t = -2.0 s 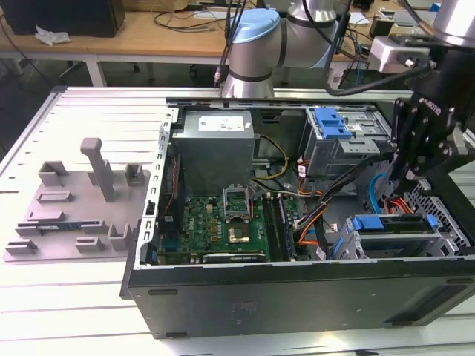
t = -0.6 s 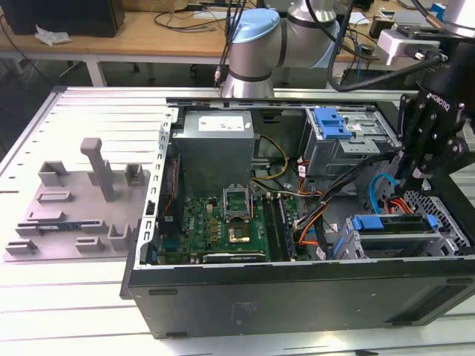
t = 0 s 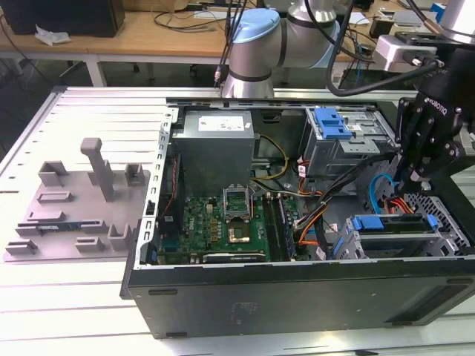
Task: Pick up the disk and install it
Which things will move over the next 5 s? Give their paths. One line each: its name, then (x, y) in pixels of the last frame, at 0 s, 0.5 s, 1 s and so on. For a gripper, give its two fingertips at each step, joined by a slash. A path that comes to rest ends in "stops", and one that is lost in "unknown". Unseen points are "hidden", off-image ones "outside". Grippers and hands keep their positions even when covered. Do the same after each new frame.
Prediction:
gripper: (400, 182)/(407, 192) (399, 184)/(406, 194) (398, 185)/(405, 195) (397, 186)/(403, 196) (399, 190)/(401, 193) (396, 190)/(398, 193) (392, 190)/(394, 193) (397, 196)/(399, 199) (402, 198)/(404, 201) (403, 202)/(405, 205) (402, 203)/(404, 207)

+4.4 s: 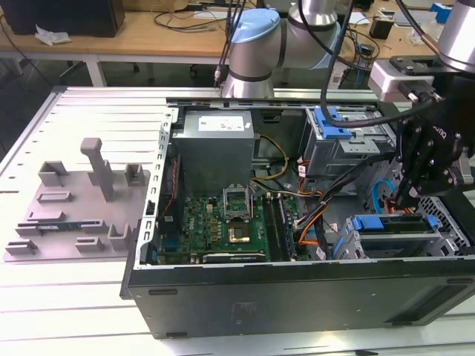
gripper: (403, 201)/(405, 205) (402, 203)/(404, 206) (402, 204)/(404, 208) (403, 206)/(405, 210) (403, 207)/(405, 210) (404, 208)/(406, 211) (403, 208)/(405, 212) stops

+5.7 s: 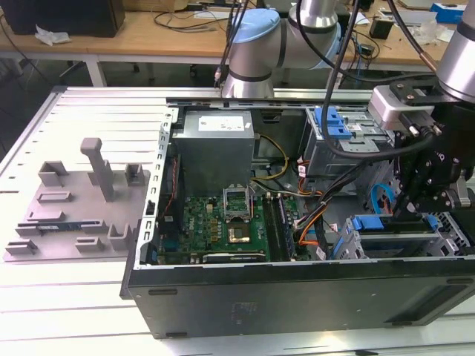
gripper: (401, 214)/(403, 217) (400, 215)/(402, 218) (400, 215)/(402, 219) (401, 209)/(406, 217) (406, 202)/(411, 210) (411, 195)/(416, 203) (416, 186)/(422, 195) (413, 189)/(413, 189) stops

